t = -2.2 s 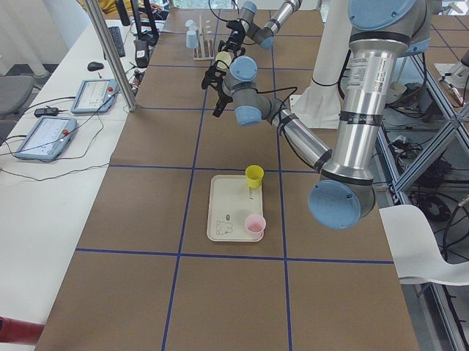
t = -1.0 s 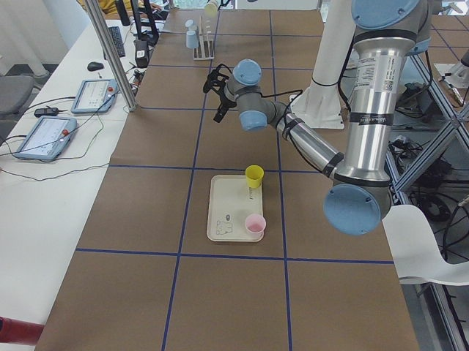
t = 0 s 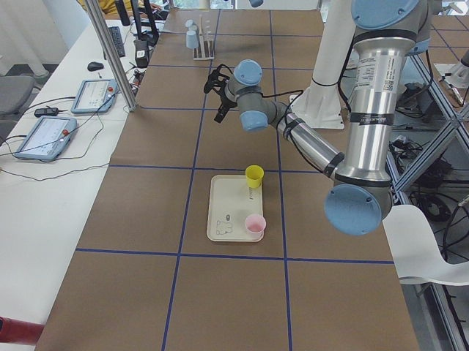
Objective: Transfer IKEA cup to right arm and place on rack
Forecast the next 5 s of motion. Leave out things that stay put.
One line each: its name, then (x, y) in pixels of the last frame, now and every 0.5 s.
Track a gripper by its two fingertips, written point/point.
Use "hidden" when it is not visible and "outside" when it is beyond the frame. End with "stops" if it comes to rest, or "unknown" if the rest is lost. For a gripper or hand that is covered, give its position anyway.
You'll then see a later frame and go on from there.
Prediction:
cream cup: hidden (206, 10) (208, 13) (210, 16) (208, 19) (207, 21) (207, 25) (208, 28) (208, 31) stops
robot's left gripper: (217, 119)/(227, 102) (218, 119)/(227, 101) (218, 119)/(227, 102) (218, 120)/(227, 102) (218, 120)/(227, 102) (218, 119)/(227, 101) (218, 119)/(227, 101) (218, 119)/(227, 101) (218, 119)/(227, 101) (218, 121)/(226, 103) (215, 140)/(224, 123)
robot's right gripper: (208, 1)/outside (209, 5)/(201, 2) (211, 8)/(204, 8) (213, 11)/(206, 11) (212, 13)/(205, 13) (210, 14)/(203, 14) (210, 15)/(203, 16) (210, 17)/(204, 18) (212, 16)/(203, 18) (212, 19)/(202, 17) (218, 32)/(207, 21)

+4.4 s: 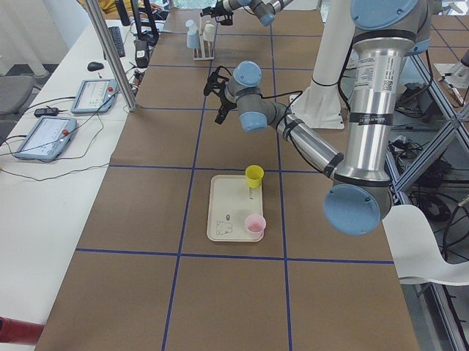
yellow cup: (254, 176) (254, 176) (254, 176) (254, 176) (254, 176) (254, 176) (253, 176) (245, 170) (236, 150) (233, 104) (230, 69)
robot's left gripper: (218, 120)/(226, 103) (215, 137)/(224, 120) (223, 158)/(230, 141) (238, 172)/(245, 157) (248, 179)/(255, 164) (248, 186)/(255, 172) (249, 185)/(252, 179) (244, 177)/(244, 176) (232, 156)/(232, 156) (230, 105)/(230, 104) (236, 77)/(236, 77)
robot's right gripper: (212, 18)/(202, 17) (217, 31)/(206, 21) (226, 39)/(215, 29) (233, 42)/(222, 36) (234, 43)/(223, 37) (234, 43)/(223, 37) (235, 44)/(224, 38) (234, 46)/(223, 41) (233, 54)/(221, 49) (235, 60)/(223, 56) (243, 67)/(228, 65)

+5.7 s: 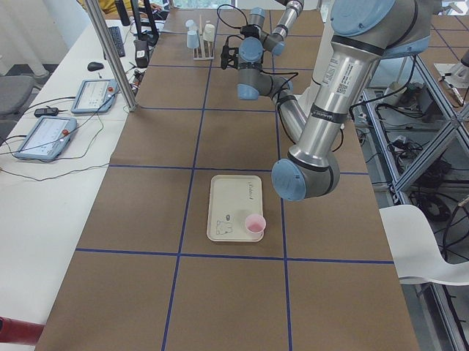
yellow cup: hidden hidden hidden hidden hidden hidden hidden hidden (214, 51) (206, 38) (207, 28)
robot's left gripper: (243, 70)/(244, 69) (246, 70)/(246, 69) (249, 70)/(249, 69) (248, 72)/(248, 72) (248, 73)/(248, 72) (248, 73)/(248, 72) (246, 76)/(248, 67) (233, 91)/(236, 73) (218, 118)/(226, 102) (209, 133)/(220, 118) (208, 136)/(220, 121)
robot's right gripper: (254, 70)/(238, 69) (257, 71)/(240, 69) (258, 70)/(241, 69) (258, 70)/(241, 69) (258, 70)/(241, 69) (256, 71)/(243, 70) (254, 71)/(242, 69) (241, 68)/(229, 66) (223, 56)/(213, 53) (210, 37)/(200, 32) (210, 15)/(201, 8)

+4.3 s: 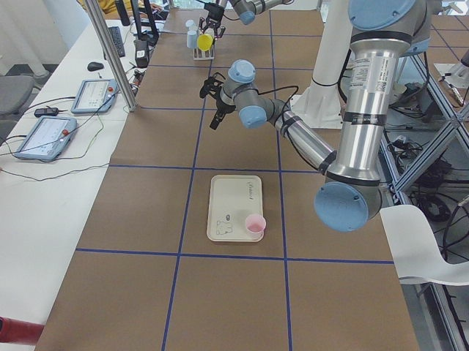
yellow cup: (205, 42) (207, 32) (208, 22) (209, 14) (209, 19) (208, 23) (209, 27) (209, 30) (210, 33) (210, 36) (210, 37)
robot's left gripper: (213, 128)/(223, 112) (207, 136)/(219, 122) (209, 135)/(220, 121) (209, 135)/(220, 121) (210, 135)/(221, 120) (210, 135)/(221, 120) (210, 135)/(221, 120) (210, 135)/(221, 120) (210, 135)/(221, 120) (210, 139)/(221, 124) (212, 160)/(225, 146)
robot's right gripper: (214, 46)/(203, 41) (209, 25)/(200, 18) (211, 9)/(203, 2) (214, 12)/(206, 8) (214, 15)/(207, 14) (212, 18)/(204, 18) (212, 21)/(204, 21) (213, 24)/(205, 24) (215, 25)/(204, 27) (212, 28)/(202, 26) (217, 40)/(206, 29)

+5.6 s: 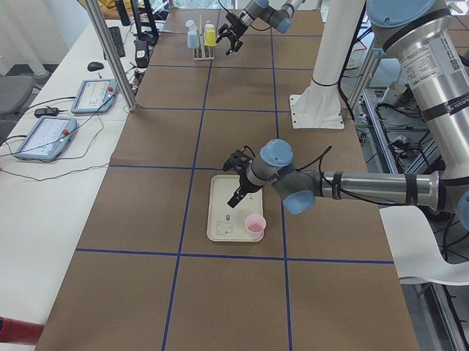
robot's left gripper: (230, 204)/(244, 188) (239, 236)/(253, 219) (243, 245)/(257, 227) (239, 242)/(252, 225) (239, 237)/(247, 227) (245, 229)/(246, 227) (247, 215)/(247, 215) (228, 187)/(228, 186) (225, 132)/(225, 132) (229, 94)/(229, 93) (241, 72)/(241, 72)
robot's right gripper: (227, 55)/(217, 44) (230, 59)/(221, 49) (231, 61)/(222, 51) (231, 62)/(222, 52) (231, 62)/(222, 52) (230, 63)/(222, 53) (231, 63)/(222, 53) (232, 68)/(222, 59) (236, 75)/(225, 67) (248, 79)/(234, 73) (255, 79)/(239, 75)

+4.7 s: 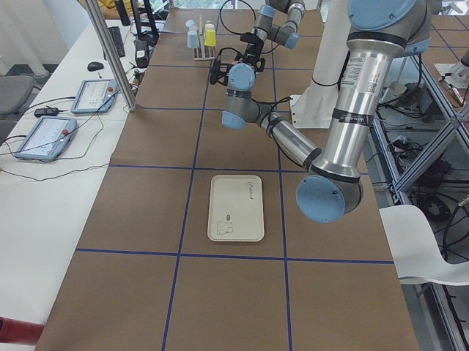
pink cup: hidden (242, 61) (242, 63) (243, 65) (243, 67) (243, 68) (244, 69) (235, 63) (222, 56) (215, 51) hidden
robot's left gripper: (235, 81)/(236, 81) (243, 71)/(243, 71) (241, 73)/(242, 73) (242, 76)/(242, 76) (241, 80)/(241, 79) (241, 80)/(241, 79) (240, 81)/(241, 74) (224, 95)/(230, 76) (208, 123)/(219, 106) (198, 148)/(213, 133) (197, 153)/(213, 138)
robot's right gripper: (253, 79)/(237, 75) (255, 78)/(239, 75) (255, 78)/(239, 74) (255, 77)/(239, 74) (255, 77)/(239, 74) (254, 78)/(240, 75) (252, 78)/(241, 76) (247, 77)/(236, 74) (230, 73)/(221, 68) (220, 39)/(210, 32) (219, 7)/(209, 2)

